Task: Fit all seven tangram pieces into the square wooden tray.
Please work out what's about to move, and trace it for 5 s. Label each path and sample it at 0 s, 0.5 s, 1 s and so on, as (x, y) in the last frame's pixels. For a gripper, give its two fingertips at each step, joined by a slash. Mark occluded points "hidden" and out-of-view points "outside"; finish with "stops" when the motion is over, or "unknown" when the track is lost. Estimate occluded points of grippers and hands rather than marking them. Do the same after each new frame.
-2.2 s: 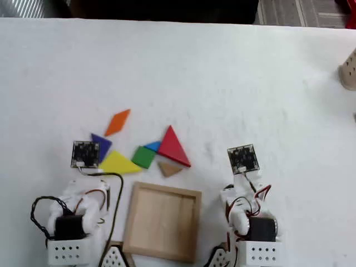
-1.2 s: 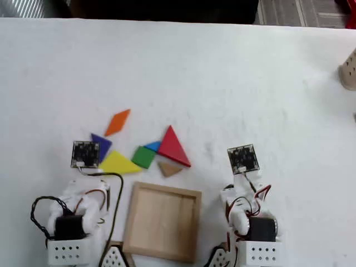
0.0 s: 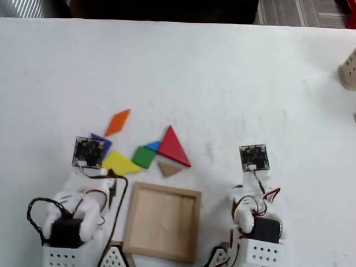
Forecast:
square wooden tray: (162, 222) (162, 222) (162, 222) (161, 219) (155, 205) (149, 193) (147, 184) (146, 187) (146, 192) stops
purple triangle: (101, 146) (101, 146) (101, 146) (100, 145) (99, 143) (93, 140) hidden (86, 140) hidden hidden (86, 140)
large yellow triangle: (116, 165) (116, 165) (116, 165) (116, 165) hidden hidden hidden (107, 150) hidden hidden (107, 150)
large red triangle: (173, 148) (173, 148) (173, 148) (173, 148) (173, 148) (172, 144) (173, 141) stops
green square: (144, 157) (144, 157) (144, 157) (144, 157) (146, 153) (145, 146) (144, 139) stops
small blue triangle: (154, 146) (154, 146) (154, 146) (154, 146) (154, 142) (154, 135) (156, 129) stops
small brown triangle: (169, 169) (169, 169) (169, 169) (168, 168) (166, 163) (162, 155) (160, 146) stops
left gripper: (93, 180)/(111, 171) (106, 180)/(120, 176) (118, 181)/(130, 181) (127, 180)/(137, 184) (124, 175)/(131, 177) (118, 167)/(125, 169) (116, 159)/(122, 161) (115, 163)/(121, 164) (116, 162)/(138, 166) (99, 144)/(121, 149) (77, 131)/(93, 133)

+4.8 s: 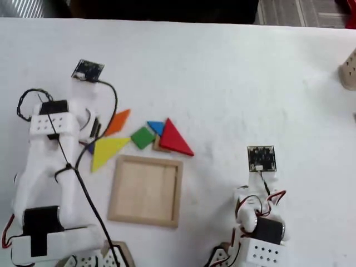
purple triangle: (86, 140) (86, 140) (86, 140) (87, 141) (88, 141) (87, 142) (86, 143) (89, 139) hidden hidden (86, 129)
left gripper: (80, 129)/(91, 132) (72, 134)/(95, 134) (73, 142)/(98, 140) (77, 143)/(100, 138) (76, 141)/(104, 131) (75, 140)/(101, 131) (77, 140)/(99, 133) (85, 141)/(100, 135) (87, 138)/(95, 135) (77, 129)/(95, 123) (76, 132)/(107, 121)

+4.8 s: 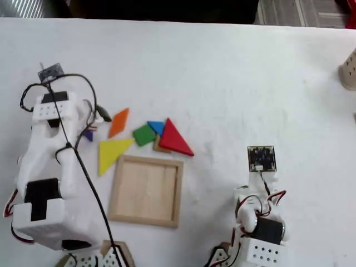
purple triangle: (86, 129) (86, 129) (86, 129) (86, 129) (84, 130) (84, 132) (89, 130) (94, 130) (94, 133) (94, 136) (94, 137)
left gripper: (76, 130)/(110, 120) (76, 135)/(103, 122) (75, 134)/(100, 118) (75, 131)/(100, 116) (76, 130)/(97, 119) (76, 130)/(94, 123) (81, 129)/(101, 122) (86, 128)/(106, 122) (86, 130)/(107, 125) (87, 133)/(107, 127) (86, 133)/(106, 128)

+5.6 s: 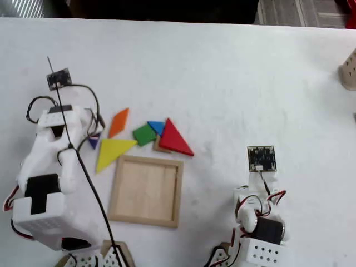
purple triangle: (93, 137) (93, 137) (92, 137) (91, 139) (104, 146) (124, 175) hidden (137, 186) (139, 186) (138, 189) hidden
left gripper: (85, 133)/(104, 127) (85, 134)/(107, 128) (84, 134)/(105, 129) (84, 135)/(104, 132) (98, 140)/(118, 142) (121, 169)/(137, 179) (131, 179)/(143, 195) (134, 180)/(145, 191) (130, 182)/(143, 185) (132, 187)/(141, 190) (134, 198)/(140, 201)

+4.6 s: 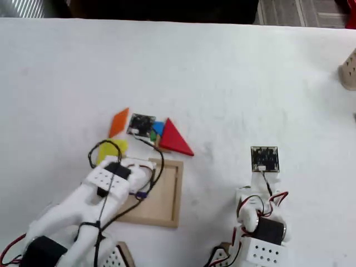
purple triangle: (138, 189) hidden hidden hidden (129, 207) (126, 209) (122, 210) stops
left gripper: (132, 188)/(140, 191) (134, 200)/(140, 204) (135, 200)/(141, 203) (132, 200)/(138, 204) (128, 201)/(133, 205) (124, 198)/(130, 204) (116, 192)/(124, 200) (110, 187)/(119, 194) (87, 175)/(95, 177) (77, 155)/(94, 155) (93, 123)/(120, 122)

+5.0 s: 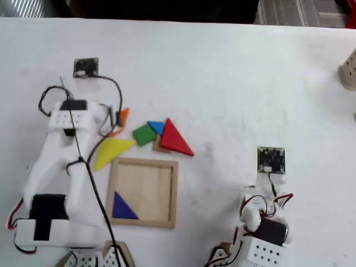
orange parallelogram: (118, 123) (118, 123) (119, 123) (122, 127) (127, 137) (138, 171) (145, 185) (148, 190) stops
large yellow triangle: (111, 150) (111, 150) (111, 150) (109, 151) (105, 155) stops
left gripper: (93, 123)/(120, 122) (108, 118)/(135, 112) (112, 125)/(130, 123) (115, 126)/(130, 131) (120, 135)/(131, 147) (130, 168)/(136, 185) (137, 179)/(141, 204) (133, 181)/(138, 197) (114, 176)/(120, 179) (89, 167)/(96, 167) (68, 161)/(75, 159)
right gripper: (258, 194)/(262, 194) (258, 194)/(262, 194) (258, 194)/(262, 194) (258, 194)/(262, 194) (258, 194)/(262, 194) (258, 194)/(262, 194) (258, 194)/(262, 194) (258, 194)/(262, 194) (249, 189)/(253, 188) (226, 177)/(231, 176) (195, 174)/(200, 172)

